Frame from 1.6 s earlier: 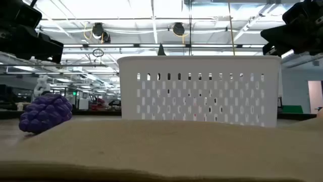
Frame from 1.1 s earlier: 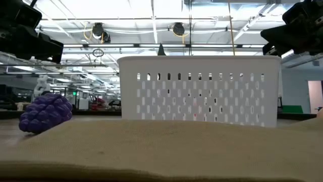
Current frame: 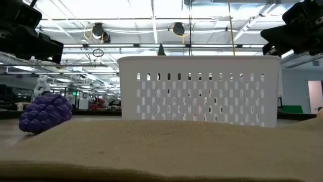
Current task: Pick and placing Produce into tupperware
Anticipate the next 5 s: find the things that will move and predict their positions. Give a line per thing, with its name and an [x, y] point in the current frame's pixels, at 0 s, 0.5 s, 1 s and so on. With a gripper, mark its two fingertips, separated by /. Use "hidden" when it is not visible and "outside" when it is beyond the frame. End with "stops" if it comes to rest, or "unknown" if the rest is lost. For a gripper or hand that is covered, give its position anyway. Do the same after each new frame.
robot's left gripper: [61, 51]/[59, 50] [61, 50]/[59, 50] [61, 50]/[59, 50] [61, 50]/[59, 50] [61, 50]/[59, 50] [61, 50]/[59, 50] [62, 46]/[60, 45] [66, 20]/[65, 20] [78, 39]/[77, 39] [82, 34]/[81, 34] [83, 37]/[83, 37]
robot's right gripper: [264, 46]/[264, 46] [264, 46]/[264, 46] [264, 46]/[264, 46] [264, 46]/[264, 46] [264, 46]/[264, 46] [264, 46]/[264, 46] [264, 46]/[264, 46] [264, 46]/[264, 46] [264, 46]/[264, 46] [255, 59]/[255, 59] [241, 70]/[241, 70]

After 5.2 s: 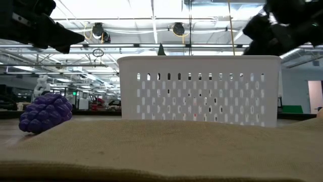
orange toy fruit: [193, 109] [193, 109] [193, 109] [193, 109] [193, 109] [193, 109] [193, 109] [193, 109] [192, 108] [187, 96] [185, 69]
white perforated plastic basket: [199, 93] [199, 93] [199, 93] [199, 93] [199, 93] [198, 92] [196, 92] [195, 92] [195, 92] [193, 91] [191, 90]
robot's left gripper: [83, 38]/[82, 37] [82, 45]/[81, 44] [81, 50]/[79, 50] [80, 52]/[79, 52] [80, 54]/[79, 54] stops
robot's right gripper: [228, 69]/[228, 69] [205, 80]/[205, 80] [200, 83]/[198, 82] [201, 96]/[194, 93] [206, 98]/[187, 88] [208, 111]/[185, 101] [202, 127]/[182, 117] [199, 125]/[187, 119] [197, 124]/[185, 117] [191, 114]/[180, 109] [184, 80]/[176, 77]

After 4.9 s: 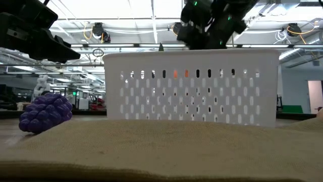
orange toy fruit: [182, 75] [196, 45] [206, 22] [202, 21] [193, 26] [175, 38] [165, 72] [162, 81] [159, 89] [155, 99] [155, 107]
robot's right gripper: [185, 91]/[176, 88] [192, 42]/[183, 45] [210, 29]/[198, 36] [208, 31]/[198, 39] [195, 37]/[183, 44] [183, 53]/[168, 57] [178, 87]/[159, 87] [174, 93]/[155, 92] [162, 107]/[148, 103] [167, 118]/[149, 111] [170, 120]/[151, 111]

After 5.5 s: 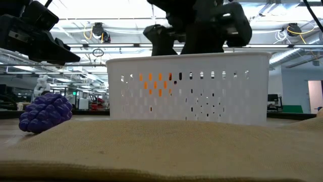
orange toy fruit: [155, 79] [152, 102] [149, 107] [149, 109] [149, 109] [151, 109] [153, 109] [156, 109] stops
white perforated plastic basket: [188, 92] [188, 92] [188, 92] [188, 92] [188, 92] [191, 92] [196, 93] [200, 93] stops
robot's left gripper: [79, 59]/[78, 58] [79, 59]/[78, 59] [79, 59]/[78, 59] [79, 59]/[78, 59] [79, 60]/[78, 60] [79, 60]/[78, 60] [79, 60]/[78, 60] [79, 60]/[78, 59] [79, 60]/[78, 59] [78, 60]/[77, 59] [81, 47]/[80, 47]
robot's right gripper: [170, 86]/[151, 82] [164, 107]/[148, 101] [164, 106]/[146, 100] [167, 100]/[150, 94] [183, 72]/[167, 72] [214, 83]/[201, 82] [222, 104]/[216, 103] [218, 105]/[213, 104] [211, 93]/[206, 92] [197, 39]/[197, 39] [218, 24]/[218, 24]

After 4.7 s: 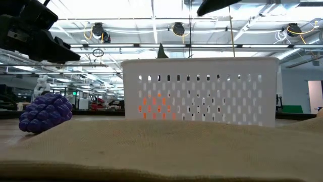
robot's left gripper: [79, 57]/[78, 57] [84, 46]/[83, 46] [83, 45]/[83, 45] [81, 47]/[80, 47] [79, 50]/[78, 50] [79, 52]/[78, 51] [78, 52]/[77, 52] [73, 35]/[71, 34] [70, 21]/[69, 20] [89, 24]/[88, 23] [80, 43]/[78, 42]
robot's right gripper: [199, 17]/[199, 17] [230, 31]/[230, 31] [244, 40]/[244, 40] [249, 38]/[249, 38] [251, 47]/[251, 47] stops

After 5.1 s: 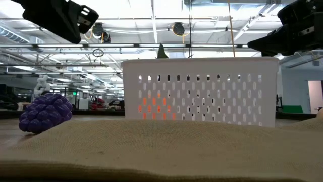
robot's left gripper: [79, 42]/[77, 42] [75, 30]/[68, 29] [100, 34]/[59, 34] [102, 53]/[51, 69] [83, 54]/[24, 75] [95, 41]/[37, 62] [85, 56]/[25, 79] [83, 59]/[30, 89] [70, 96]/[11, 126] [85, 99]/[33, 129] [82, 103]/[24, 132]
robot's right gripper: [250, 46]/[250, 46] [250, 46]/[250, 46] [250, 46]/[250, 46] [250, 49]/[250, 49] [249, 52]/[249, 52] [249, 52]/[249, 52] [249, 52]/[249, 52] [249, 55]/[249, 55] [248, 60]/[248, 60] [248, 64]/[248, 64] [248, 68]/[248, 68]

